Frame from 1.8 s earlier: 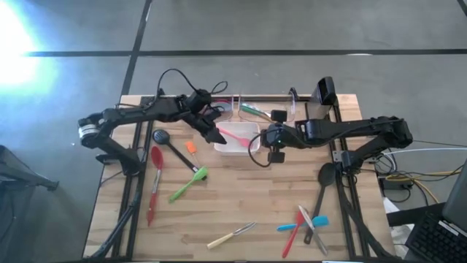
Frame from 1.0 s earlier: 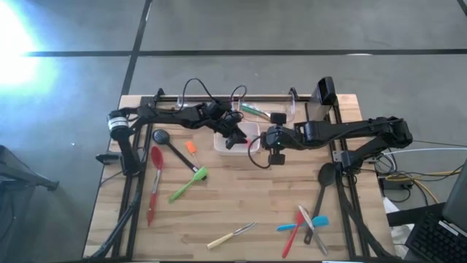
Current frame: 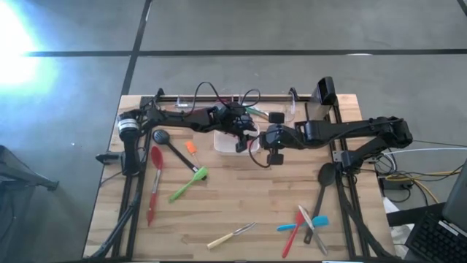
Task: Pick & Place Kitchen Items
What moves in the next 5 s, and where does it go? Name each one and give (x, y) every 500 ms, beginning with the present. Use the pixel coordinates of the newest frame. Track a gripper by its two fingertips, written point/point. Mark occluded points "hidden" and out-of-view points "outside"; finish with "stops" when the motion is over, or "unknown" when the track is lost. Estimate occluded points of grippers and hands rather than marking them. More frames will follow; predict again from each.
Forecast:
silver table knife: (253, 134) (252, 131) hidden hidden (258, 115) (262, 115) (269, 116) (269, 111) (269, 110) (269, 118) (269, 127)
robot's left gripper: (256, 131)/(257, 139) (259, 135)/(259, 139) (257, 139)/(257, 140) (249, 129)/(249, 130) (246, 107)/(246, 108) (258, 104)/(258, 105) (261, 107)/(261, 108) (263, 117)/(263, 118) (264, 114)/(264, 115) (260, 124)/(260, 125) (261, 127)/(261, 128)
robot's right gripper: (262, 137)/(262, 137) (258, 135)/(258, 135) (259, 135)/(259, 134) (277, 130)/(278, 124) (283, 136)/(284, 131) (290, 135)/(291, 131) (299, 133)/(300, 129) (288, 139)/(289, 135) (288, 141)/(289, 138) (284, 138)/(285, 133) (276, 141)/(278, 132)

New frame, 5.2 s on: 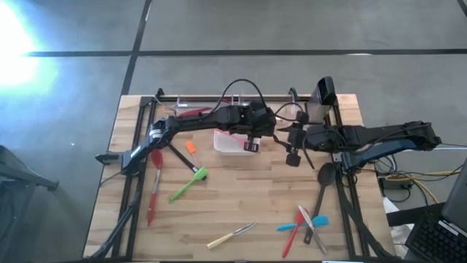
silver table knife: (269, 131) (269, 131) (269, 131) (268, 131) (268, 128) (269, 114) (266, 108) (260, 108) stops
robot's left gripper: (262, 127)/(261, 128) (262, 127)/(262, 128) (262, 127)/(262, 128) (261, 127)/(261, 128) (263, 123)/(262, 125) (260, 109)/(260, 113) (251, 100)/(252, 104) (235, 104)/(236, 108) (231, 107)/(233, 111) stops
robot's right gripper: (275, 139)/(277, 130) (273, 140)/(276, 132) (266, 137)/(268, 130) (266, 133)/(267, 132) (269, 123)/(269, 123) (271, 106)/(271, 106) (264, 103)/(264, 103) (257, 96)/(257, 96) (256, 101)/(256, 101) (269, 108)/(269, 108) (273, 110)/(273, 110)

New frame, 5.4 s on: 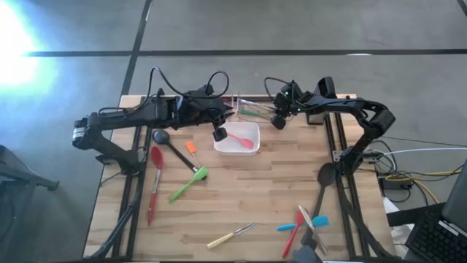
green silicone spatula: (189, 184) (189, 184) (189, 184) (189, 184) (189, 184) (189, 184) (189, 184) (189, 183) (188, 182) (194, 182) (214, 158)
robot's left gripper: (233, 108)/(234, 112) (233, 108)/(234, 112) (228, 111)/(230, 115) (222, 139)/(222, 143) (204, 164)/(206, 167) (190, 171)/(193, 175) (190, 176)/(196, 184) (189, 178)/(194, 186) (192, 180)/(193, 181) (199, 181)/(199, 182) (219, 157)/(220, 158)
robot's right gripper: (273, 112)/(273, 112) (270, 113)/(272, 109) (283, 122)/(284, 118) (299, 143)/(299, 141) (294, 153)/(294, 153) (291, 153)/(291, 153) (291, 151)/(291, 151) stops

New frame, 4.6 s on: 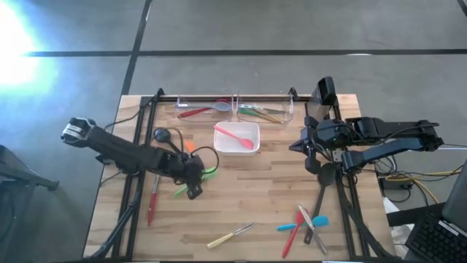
green silicone spatula: (196, 182) (218, 152) (233, 131) hidden hidden hidden hidden hidden hidden hidden (236, 136)
robot's left gripper: (202, 180)/(202, 181) (224, 151)/(224, 152) (234, 125)/(234, 127) (235, 126)/(234, 127) (237, 132)/(237, 133) (238, 136)/(237, 138) (237, 138)/(236, 139) (238, 133)/(235, 138) (238, 130)/(233, 136) (239, 126)/(233, 134) (237, 121)/(233, 130)

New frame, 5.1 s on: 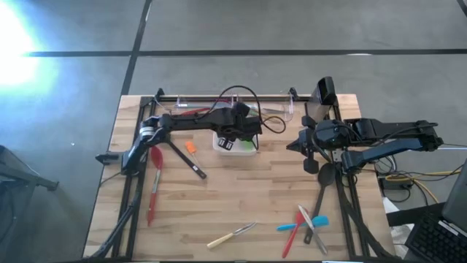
red serving spoon with metal shaft: (155, 184) (155, 184) (155, 184) (155, 184) (155, 184) (155, 184) (154, 183) (153, 181) (153, 178) (158, 172) (173, 144)
robot's left gripper: (237, 120)/(233, 129) (214, 127)/(215, 138) (188, 134)/(194, 144) (165, 145)/(173, 152) (158, 159)/(168, 162) (154, 163)/(164, 165) (157, 161)/(163, 161) (167, 157)/(169, 158) (177, 154)/(178, 154) (183, 148)/(184, 149) (205, 130)/(206, 130)
robot's right gripper: (287, 148)/(287, 148) (287, 149)/(287, 148) (287, 148)/(287, 148) (286, 148)/(286, 148) (282, 150)/(282, 150) (279, 152)/(279, 152) stops

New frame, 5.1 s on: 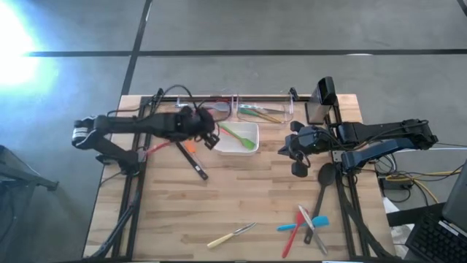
red serving spoon with metal shaft: (177, 139) (188, 97) (195, 97) (200, 99) (202, 102) (202, 104) (198, 110) stops
robot's left gripper: (208, 124)/(209, 125) (208, 96)/(208, 97) (213, 96)/(214, 97) (216, 99)/(216, 99) (217, 105)/(218, 105) (218, 106)/(219, 108) (216, 98)/(218, 106) (214, 87)/(217, 96) (189, 85)/(194, 94) (185, 98)/(192, 106) (206, 142)/(210, 152)
robot's right gripper: (279, 153)/(279, 152) (279, 153)/(279, 152) (279, 154)/(279, 153) (279, 155)/(279, 154) (279, 154)/(279, 154) (279, 154)/(279, 154) (279, 154)/(279, 154) (279, 154)/(279, 154) (279, 154)/(279, 154) (278, 154)/(278, 153) (280, 169)/(280, 169)

